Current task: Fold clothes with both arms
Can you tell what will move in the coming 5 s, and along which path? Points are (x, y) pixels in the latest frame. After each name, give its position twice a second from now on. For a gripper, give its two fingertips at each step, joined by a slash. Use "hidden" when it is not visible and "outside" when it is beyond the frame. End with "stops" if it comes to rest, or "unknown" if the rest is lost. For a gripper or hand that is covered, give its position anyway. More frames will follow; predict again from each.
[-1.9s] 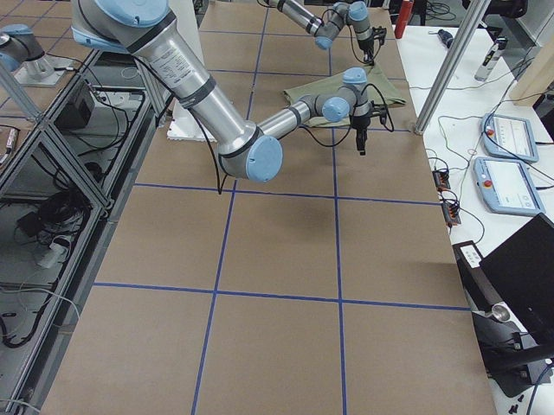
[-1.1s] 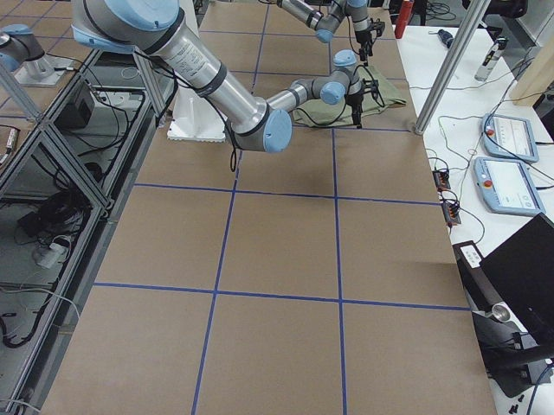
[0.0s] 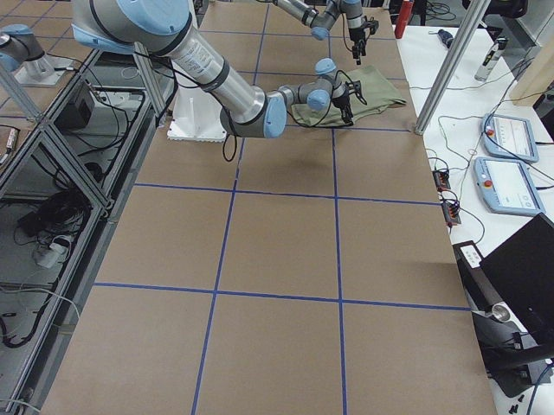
olive green shirt: (345, 97) (345, 97) (345, 97) (342, 103) (337, 115) (331, 126) (328, 129) (325, 130) stops
robot's right gripper: (351, 117)/(352, 126) (352, 121)/(352, 125) (352, 123)/(352, 123) (351, 119)/(351, 120) (340, 130)/(340, 131) (310, 143)/(310, 143) (299, 146)/(299, 147) (302, 134)/(301, 144) (289, 119)/(289, 131) (279, 124)/(281, 135) (273, 132)/(276, 141)

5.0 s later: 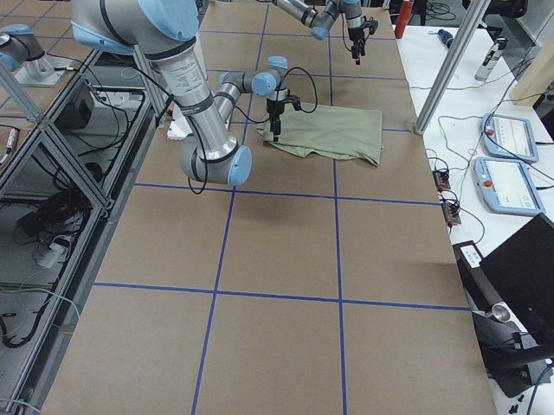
robot's right gripper: (272, 132)/(275, 142) (270, 138)/(273, 148) (275, 151)/(279, 159) (274, 158)/(278, 166) (278, 144)/(281, 155) (295, 132)/(300, 144) (299, 141)/(304, 152) (303, 156)/(309, 165) (313, 162)/(320, 171) (309, 144)/(316, 155) (294, 139)/(299, 148)

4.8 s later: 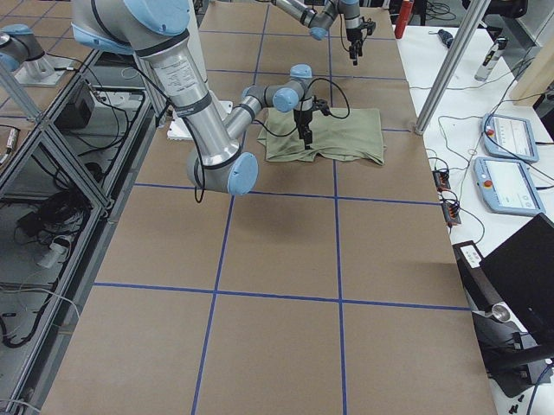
robot's right gripper: (301, 139)/(307, 149) (292, 142)/(297, 150) (297, 148)/(300, 152) (299, 148)/(302, 151) (302, 148)/(304, 151) (302, 149)/(304, 151) (301, 150)/(302, 152) (307, 153)/(307, 153) (307, 164)/(307, 164) (309, 165)/(311, 168) (328, 140)/(333, 151)

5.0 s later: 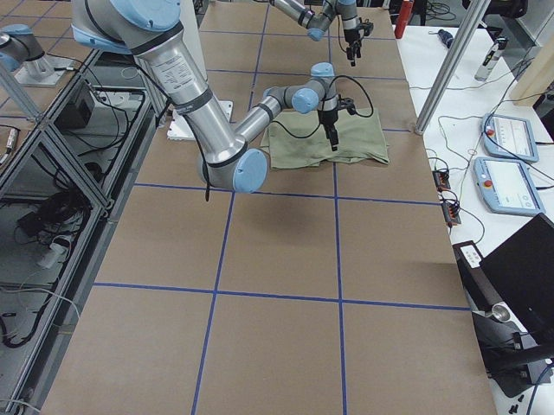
robot's left gripper: (359, 59)/(353, 67) (359, 60)/(353, 67) (359, 60)/(353, 67) (359, 60)/(353, 67) (359, 60)/(353, 67) (359, 60)/(353, 67) (359, 60)/(353, 68) (359, 60)/(353, 67) (343, 65)/(340, 70) (303, 85)/(305, 88) (279, 106)/(284, 108)
robot's right gripper: (329, 140)/(334, 151) (342, 143)/(348, 155) (343, 158)/(351, 168) (346, 165)/(355, 175) (346, 146)/(353, 157) (344, 148)/(351, 159) (343, 159)/(351, 169) (348, 179)/(358, 187) (346, 164)/(353, 177) (333, 150)/(333, 168) (327, 142)/(324, 162)

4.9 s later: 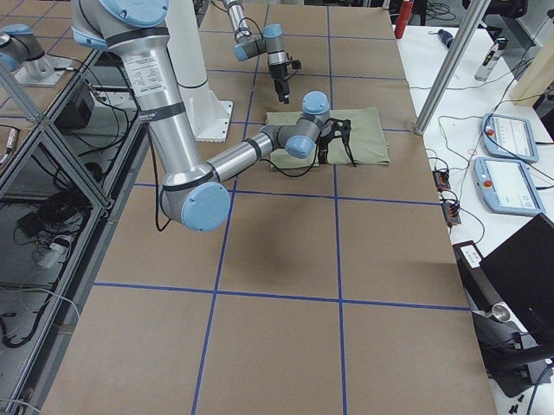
robot's left gripper: (282, 103)/(287, 105) (273, 110)/(279, 112) (270, 114)/(275, 115) (271, 116)/(275, 117) (271, 118)/(275, 119) (271, 119)/(272, 119) (270, 119)/(270, 119) (269, 116)/(269, 116) stops
robot's right gripper: (327, 143)/(325, 163) (326, 142)/(324, 162) (326, 143)/(323, 162) (325, 143)/(323, 163) (325, 143)/(323, 163) (324, 144)/(322, 163) (317, 140)/(308, 158) (299, 145)/(286, 159) (290, 150)/(277, 163) (285, 152)/(271, 164) (282, 153)/(268, 165)

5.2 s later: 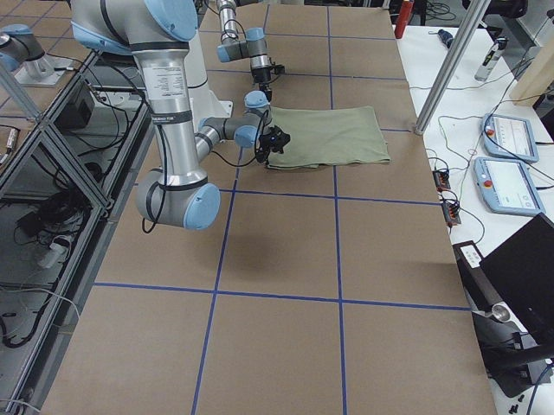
olive green shirt: (323, 137) (323, 137) (320, 135) (316, 132) (306, 129) (298, 129) (303, 130) (306, 132) stops
robot's left gripper: (269, 113)/(269, 113) (269, 114)/(269, 114) (268, 113)/(268, 113) (265, 102)/(265, 102) (257, 73)/(257, 73) (274, 80)/(274, 80) (307, 86)/(307, 86) (321, 93)/(321, 93) (324, 98)/(324, 98) (326, 102)/(326, 103) (325, 98)/(327, 103)
robot's right gripper: (282, 153)/(268, 164) (281, 153)/(270, 162) (276, 152)/(275, 153) (270, 135)/(270, 135) (256, 110)/(256, 110) (268, 107)/(267, 108) (293, 116)/(292, 116) (310, 128)/(310, 128) (315, 130)/(315, 130) (318, 134)/(318, 135) (324, 131)/(318, 138)

